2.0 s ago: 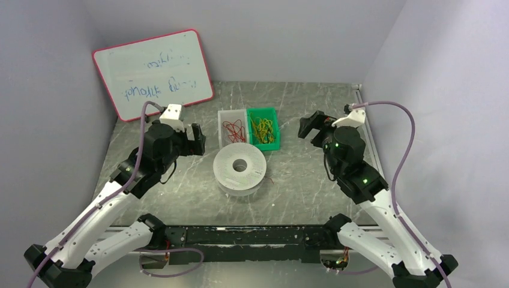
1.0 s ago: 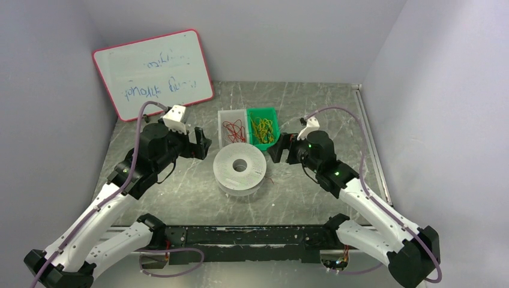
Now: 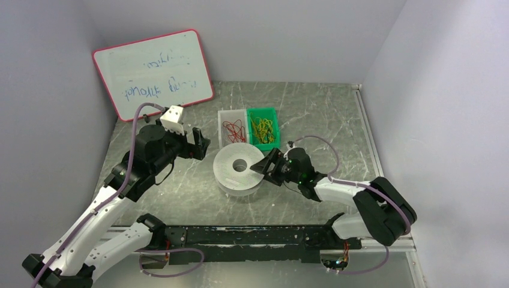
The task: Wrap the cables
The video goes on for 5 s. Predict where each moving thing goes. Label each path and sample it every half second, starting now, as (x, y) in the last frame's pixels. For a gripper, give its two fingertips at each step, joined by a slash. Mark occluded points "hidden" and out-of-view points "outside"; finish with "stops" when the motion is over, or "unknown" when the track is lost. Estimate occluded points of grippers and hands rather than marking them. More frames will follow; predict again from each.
white cable spool: (239, 169) (237, 168) (239, 165) (252, 154) (280, 142) (290, 149) (264, 156) (239, 160) stops
robot's left gripper: (185, 133)/(209, 140) (185, 133)/(208, 140) (185, 133)/(208, 140) (184, 133)/(207, 140) (183, 133)/(207, 139) (182, 133)/(206, 139) (176, 134)/(201, 138) (172, 135)/(196, 137) (171, 135)/(196, 137) (171, 135)/(196, 137) (178, 137)/(202, 140)
robot's right gripper: (251, 168)/(261, 176) (249, 170)/(253, 174) (252, 167)/(252, 167) (261, 158)/(261, 158) (285, 145)/(285, 145) (291, 152)/(291, 152) (255, 165)/(255, 165) (235, 165)/(235, 165) (231, 164)/(231, 164) (225, 161)/(233, 159) (224, 154)/(238, 151)

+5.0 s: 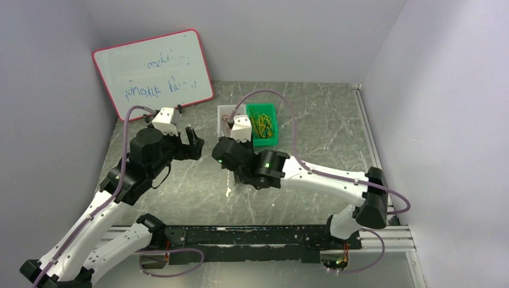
white cable spool: (239, 160) (239, 160) (239, 160) (239, 160) (237, 162) (224, 161) (216, 157) stops
robot's left gripper: (179, 137)/(202, 140) (202, 142)/(221, 145) (219, 147)/(237, 149) (224, 149)/(235, 150) (225, 150)/(225, 151) (212, 148)/(212, 148) (204, 147)/(205, 147) (205, 149)/(205, 149) (201, 148)/(211, 150) (196, 146)/(213, 148) (185, 131)/(207, 135)
robot's right gripper: (226, 153)/(239, 150) (255, 144)/(269, 144) (281, 151)/(295, 152) (281, 154)/(294, 155) (282, 154)/(295, 155) (281, 155)/(295, 156) (280, 156)/(293, 157) (279, 156)/(292, 157) (278, 156)/(292, 157) (275, 156)/(289, 156) (265, 136)/(279, 136)

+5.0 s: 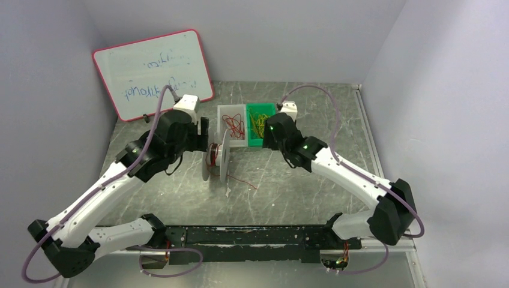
yellow cable: (262, 126) (262, 126) (262, 126) (262, 126) (262, 126) (262, 126) (261, 123) (262, 118) (262, 106) (271, 87) (287, 83)
robot's left gripper: (186, 132)/(207, 136) (177, 136)/(199, 139) stops
robot's right gripper: (266, 137)/(279, 137) (262, 118)/(267, 118) (256, 117)/(260, 117) (253, 121)/(257, 120) (250, 119)/(255, 119) (250, 117)/(251, 117) (257, 109)/(257, 109) (260, 84)/(260, 84) (265, 56)/(265, 56) (276, 27)/(276, 27) outside

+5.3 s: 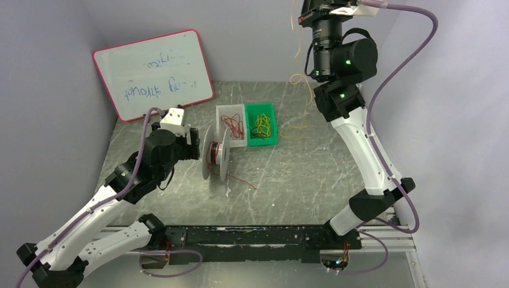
yellow cable: (298, 81) (300, 86) (292, 118) (281, 133) (273, 136) (270, 137) (270, 139) (271, 149) (268, 163) (262, 173) (259, 179)
robot's left gripper: (176, 135)/(198, 139) (187, 125)/(209, 132) (213, 117)/(228, 133) (240, 125)/(246, 143) (255, 136)/(258, 149) (261, 140)/(261, 149) (262, 145)/(262, 147) (261, 150)/(261, 150) (257, 158)/(257, 159) (250, 168)/(250, 168) (240, 179)/(241, 179)
robot's right gripper: outside (326, 3)/(326, 3) (305, 67)/(305, 67) (286, 97)/(286, 97) (270, 106)/(270, 106) (266, 107)/(266, 107) (267, 111)/(267, 111) (268, 117)/(269, 117) (268, 146)/(278, 142) (269, 167)/(278, 153) (263, 172)/(266, 150)

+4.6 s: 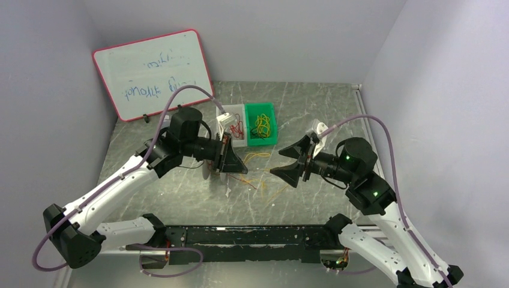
yellow cable: (261, 176) (259, 181) (257, 183) (257, 184) (256, 182) (256, 175) (257, 171) (258, 167) (256, 167) stops
robot's left gripper: (247, 171)/(247, 171) (239, 180)/(240, 181) (237, 186)/(237, 187) (234, 191)/(234, 191) (233, 192)/(233, 192) (229, 197)/(229, 197) (224, 195)/(225, 196) (197, 160)/(211, 165) (177, 153)/(199, 155) (176, 147)/(196, 146) (191, 149)/(208, 149)
robot's right gripper: (270, 169)/(278, 152) (257, 178)/(259, 155) (246, 183)/(248, 163) (248, 173)/(248, 173) (252, 164)/(252, 164) (258, 148)/(258, 148) (261, 140)/(261, 140) (258, 127)/(258, 127) (250, 121)/(250, 121) (238, 120)/(238, 120) (232, 128)/(232, 128)

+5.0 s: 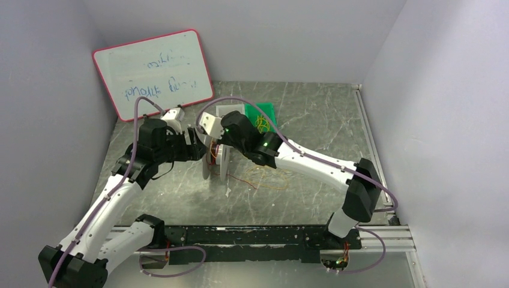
white cable spool: (216, 155) (216, 155) (216, 156) (212, 156) (214, 158) (213, 158) (213, 165) (213, 170) stops
robot's left gripper: (191, 149)/(207, 149) (197, 154)/(211, 154) (197, 154)/(209, 154) (200, 154)/(202, 154) (201, 155)/(201, 155) (200, 156)/(200, 156) (201, 159)/(201, 160) stops
robot's right gripper: (232, 127)/(232, 127) (227, 133)/(227, 133) (225, 135)/(225, 135) (223, 137)/(223, 137) (219, 139)/(219, 139) (228, 136)/(232, 128) (249, 137)/(259, 127) (254, 161)/(266, 151) (250, 169)/(261, 161) (251, 169)/(257, 165) (268, 160)/(268, 160)

